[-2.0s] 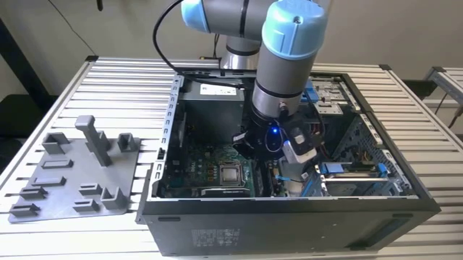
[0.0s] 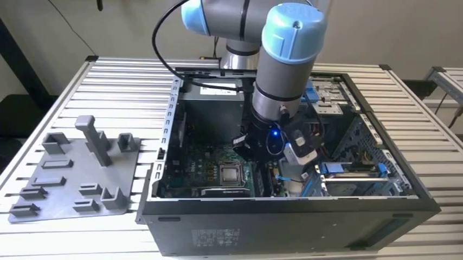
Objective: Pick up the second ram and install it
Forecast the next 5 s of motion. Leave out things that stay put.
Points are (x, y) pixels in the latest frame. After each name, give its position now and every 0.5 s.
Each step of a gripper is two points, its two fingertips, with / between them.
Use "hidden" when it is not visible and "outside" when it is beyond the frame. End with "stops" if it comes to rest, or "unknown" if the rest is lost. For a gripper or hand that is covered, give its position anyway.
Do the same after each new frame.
gripper: (260, 167)/(258, 168) (260, 168)/(258, 168) (260, 168)/(258, 168) (263, 167)/(255, 168) (264, 163)/(256, 163) (266, 157)/(257, 157) (266, 154)/(258, 155) (266, 154)/(258, 154) (266, 154)/(259, 154) stops

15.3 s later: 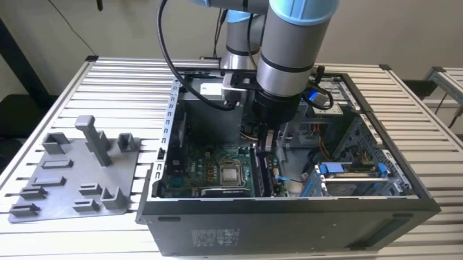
gripper: (262, 153)/(262, 154) (262, 154)/(262, 154) (263, 155)/(263, 156) (263, 159)/(263, 159) (263, 162)/(263, 162) (263, 164)/(263, 164) (263, 166)/(263, 166) (262, 168)/(262, 168) stops

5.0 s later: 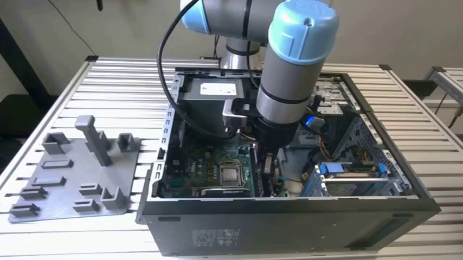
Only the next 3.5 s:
gripper: (261, 171)/(261, 172) (261, 172)/(261, 172) (262, 167)/(262, 167) (263, 162)/(263, 163) (264, 160)/(264, 160) (265, 157)/(265, 157) (265, 154)/(265, 154) (266, 154)/(266, 154)

